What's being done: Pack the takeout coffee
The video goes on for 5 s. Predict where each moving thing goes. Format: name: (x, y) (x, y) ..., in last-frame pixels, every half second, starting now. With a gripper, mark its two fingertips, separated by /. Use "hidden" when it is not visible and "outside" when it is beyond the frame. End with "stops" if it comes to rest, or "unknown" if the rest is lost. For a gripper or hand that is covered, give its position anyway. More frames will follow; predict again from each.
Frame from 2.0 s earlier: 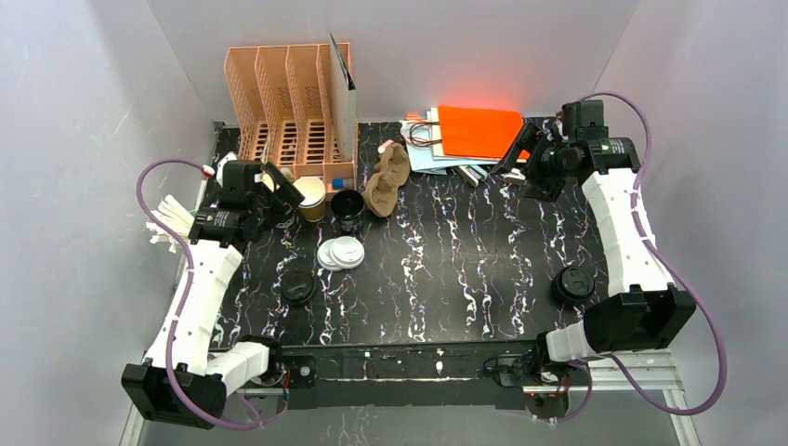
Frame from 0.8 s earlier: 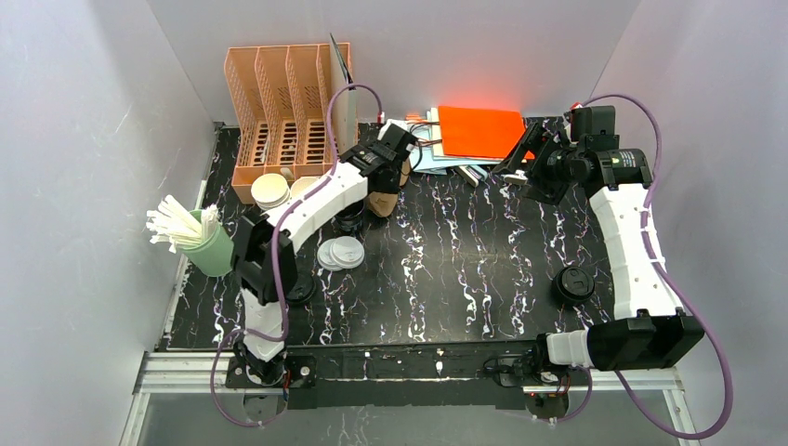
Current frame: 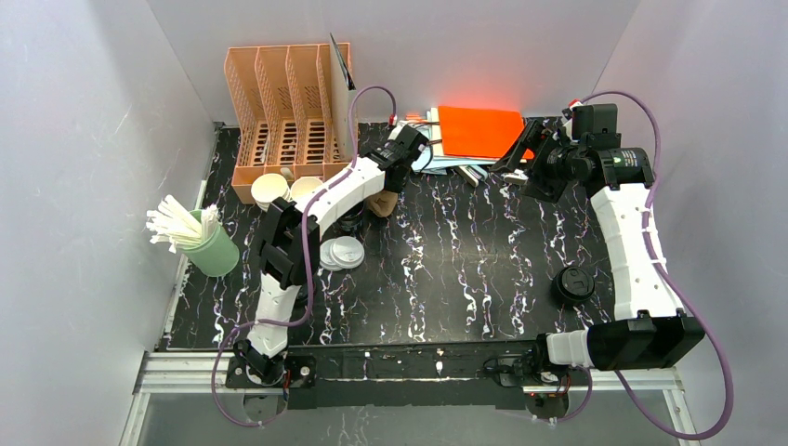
brown pulp cup carrier: (387, 180) (387, 180) (387, 181) (391, 189) (397, 207) (391, 210) (393, 210) (395, 211) (405, 216) (415, 220) (424, 224)
brown pulp cup carrier: (387, 182) (387, 182) (387, 183) (391, 191) (397, 210) (391, 212) (393, 213) (396, 214) (407, 219) (419, 224) (428, 229)
left gripper: (396, 172)/(409, 176) (396, 173)/(407, 176) (392, 175)/(402, 179) (393, 181)/(401, 186) (404, 189)/(409, 197) (404, 194)/(406, 204) (404, 200)/(407, 209) (407, 208)/(411, 215) (415, 214)/(417, 221) (423, 220)/(424, 227) (430, 225)/(430, 232)
right gripper: (491, 171)/(523, 195) (491, 171)/(523, 194) (489, 170)/(521, 192) (487, 172)/(518, 193) (472, 183)/(497, 202) (441, 197)/(464, 210) (442, 198)/(466, 211) (452, 198)/(475, 212) (451, 205)/(469, 219) (451, 212)/(464, 226) (450, 218)/(460, 232)

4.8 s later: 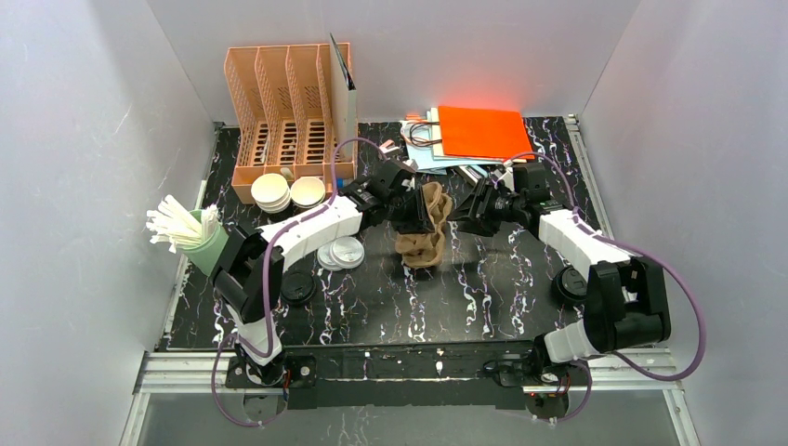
brown pulp cup carrier: (422, 223) (427, 227) (428, 225) (422, 201) (393, 199) (363, 195) (336, 187) (324, 185) (335, 193) (376, 213) (416, 233)
brown pulp cup carrier: (427, 228) (431, 230) (432, 230) (438, 228) (449, 230) (452, 230) (424, 211) (392, 191) (372, 179) stops
light blue paper bag: (448, 148) (448, 148) (448, 148) (448, 148) (448, 148) (448, 148) (448, 148) (441, 149) (432, 152) stops
left gripper: (428, 224)/(428, 230) (433, 228)/(433, 234) (436, 228)/(436, 234) (432, 206)/(432, 213) (405, 206)/(403, 214) (378, 207)/(375, 216) (353, 207)/(349, 216) (342, 208)/(338, 217) (353, 213)/(350, 222) (395, 228)/(391, 235) (435, 249)/(431, 256)
right gripper: (451, 217)/(461, 230) (447, 222)/(458, 234) (448, 228)/(458, 240) (455, 230)/(465, 241) (461, 227)/(471, 239) (464, 233)/(473, 242) (437, 215)/(442, 222) (404, 192)/(408, 198) (395, 177)/(404, 184) (442, 172)/(463, 183) (485, 181)/(507, 195)

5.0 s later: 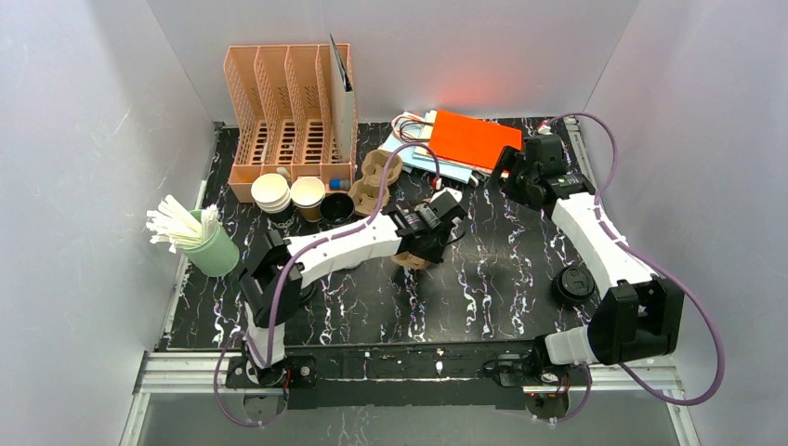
brown pulp cup carrier: (420, 235) (429, 220) (410, 198) (395, 179) (388, 186) stops
orange paper bag: (474, 142) (474, 142) (474, 142) (474, 142) (474, 142) (474, 142) (474, 142) (474, 140) (473, 139) (480, 128) (490, 133)
left gripper: (438, 251)/(435, 259) (447, 238)/(444, 245) (434, 216)/(429, 222) (417, 195)/(413, 202) (417, 193)/(406, 203) (416, 137)/(413, 169) (424, 110)/(430, 151) (423, 108)/(430, 150) (416, 108)/(425, 151) (414, 105)/(424, 149) (451, 137)/(448, 180)
right gripper: (489, 182)/(511, 197) (494, 189)/(515, 203) (490, 186)/(512, 200) (484, 182)/(507, 195) (474, 165)/(495, 177) (513, 148)/(533, 171) (517, 156)/(532, 177) (514, 155)/(524, 170) (514, 149)/(520, 156) (523, 128)/(526, 132) (528, 120)/(531, 124)

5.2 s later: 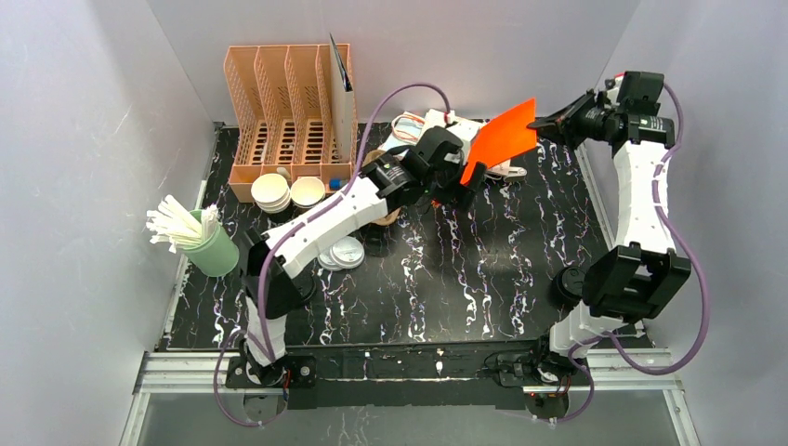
orange paper bag: (495, 144) (488, 192) (469, 164) (451, 135) (443, 127) (442, 131) (439, 140) (433, 152) (426, 164) (435, 167) (443, 166)
left gripper: (481, 166)/(467, 208) (450, 147)/(457, 197) (411, 160)/(405, 200) (372, 173)/(353, 203) (362, 175)/(338, 201) (364, 187)/(352, 200) (372, 190)/(368, 194) (390, 177)/(387, 182) (408, 164)/(405, 170) (421, 163)/(419, 169) (428, 166)/(426, 171)
right gripper: (527, 124)/(531, 128) (527, 161)/(531, 165) (516, 136)/(519, 140) (505, 110)/(507, 114) (498, 101)/(500, 106) (495, 103)/(497, 108) (500, 119)/(507, 127) (510, 147)/(526, 161) (520, 175)/(545, 194) (487, 172)/(510, 187) (445, 164)/(466, 174)

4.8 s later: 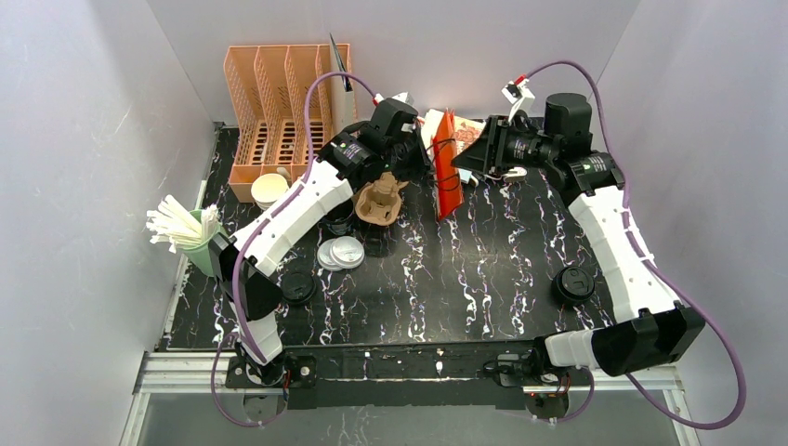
orange paper bag: (445, 166) (440, 165) (442, 188) (444, 202) (449, 216) (450, 224) stops
left gripper: (430, 166)/(427, 171) (426, 164)/(423, 169) (433, 152)/(431, 157) (437, 148)/(434, 153) (420, 143)/(404, 156) (416, 143)/(392, 161) (433, 149)/(410, 166) (432, 151)/(413, 166) (432, 152)/(417, 166) (441, 149)/(429, 160) (444, 152)/(435, 161)
right gripper: (452, 161)/(473, 172) (430, 169)/(452, 179) (431, 170)/(450, 180) (435, 166)/(444, 173) (440, 165)/(444, 170) stops

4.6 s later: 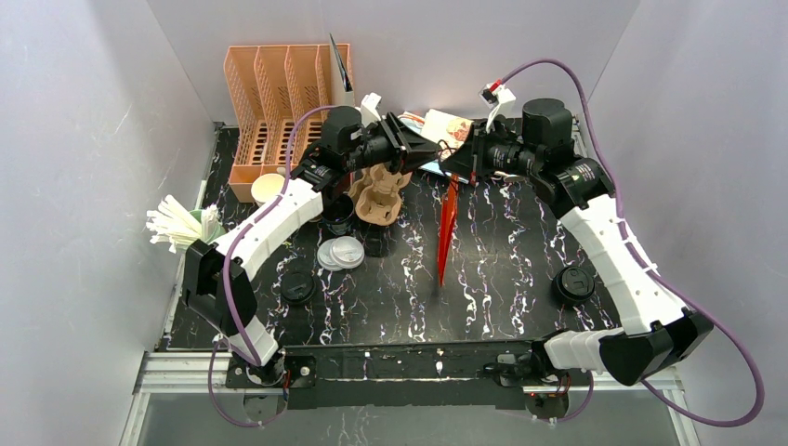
brown pulp cup carrier: (384, 189) (384, 189) (384, 189) (384, 189) (384, 189) (385, 189) (389, 194) (397, 202) stops
orange paper bag: (447, 227) (447, 226) (448, 224) (457, 204) (458, 198) (451, 199) (429, 210) (436, 213) (457, 214) (466, 217) (466, 219)
left gripper: (443, 148)/(432, 159) (444, 153)/(436, 161) (444, 159)/(440, 163) (423, 148)/(420, 152) (394, 137)/(390, 142) (390, 147)/(387, 152) (432, 156)/(428, 160) (439, 159)/(436, 163) (455, 158)/(452, 163) (462, 161)/(459, 165) (465, 164)/(461, 167)
right gripper: (440, 164)/(443, 169) (445, 163)/(448, 168) (450, 163)/(453, 168) (491, 157)/(494, 163) (527, 153)/(529, 159) (525, 158)/(534, 167) (487, 171)/(509, 184) (481, 170)/(504, 181) (482, 154)/(501, 165) (487, 152)/(501, 160) (476, 183)/(482, 187)

